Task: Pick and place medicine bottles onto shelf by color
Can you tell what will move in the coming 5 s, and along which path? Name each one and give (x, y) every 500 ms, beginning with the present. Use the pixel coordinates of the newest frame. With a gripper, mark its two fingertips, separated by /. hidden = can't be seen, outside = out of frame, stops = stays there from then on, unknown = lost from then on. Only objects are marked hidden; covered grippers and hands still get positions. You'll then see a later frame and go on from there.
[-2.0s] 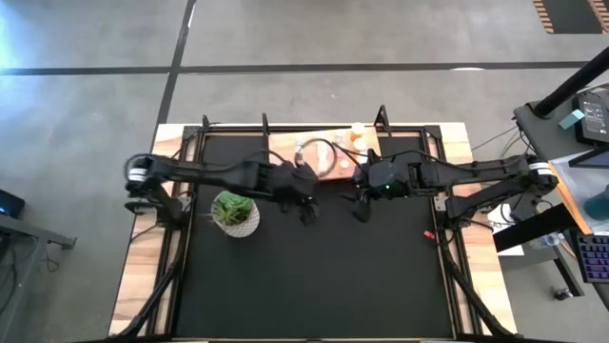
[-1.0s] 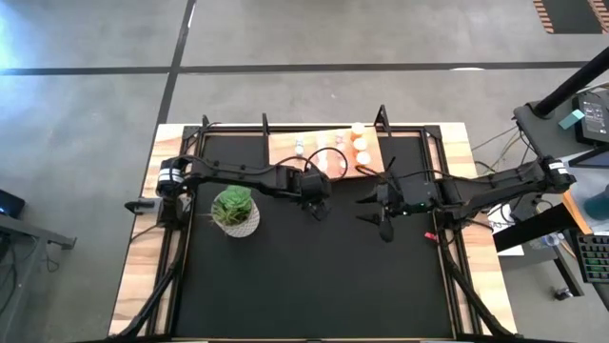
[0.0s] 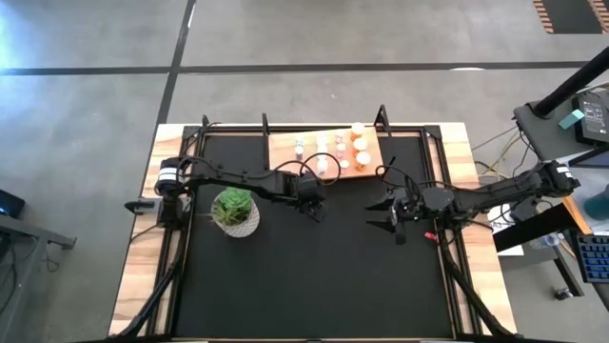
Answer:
left gripper: (302, 203)/(313, 191) (303, 202)/(311, 193) (304, 200)/(309, 194) (300, 195)/(306, 189) (297, 189)/(302, 184) (293, 184)/(299, 178) (294, 180)/(299, 174) (296, 177)/(300, 170) (297, 176)/(299, 168) stops

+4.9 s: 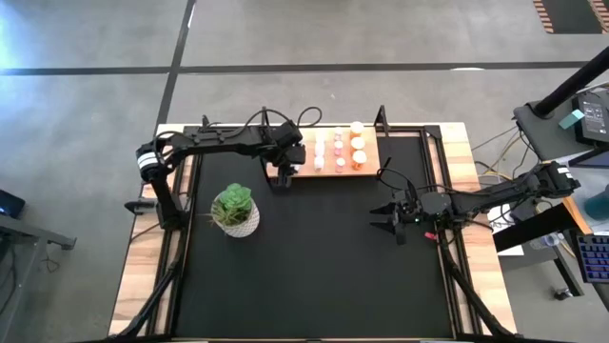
left gripper: (295, 172)/(298, 165) (295, 170)/(298, 162) (295, 169)/(298, 161) (295, 169)/(298, 161) (297, 167)/(299, 157) (299, 165)/(301, 154) (303, 161)/(303, 150) (288, 136)/(286, 121) (252, 138)/(248, 122) (245, 157)/(241, 145) (243, 168)/(240, 156)

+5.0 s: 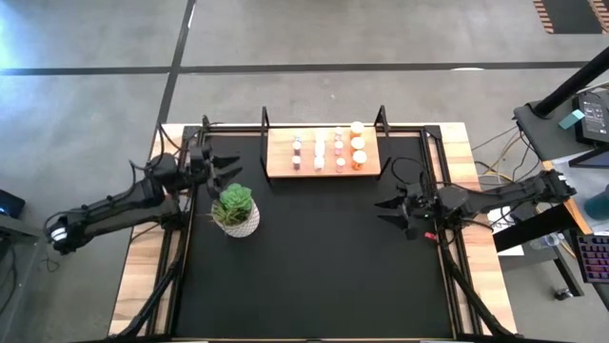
right gripper: (374, 205)/(377, 216) (395, 191)/(402, 203) stops

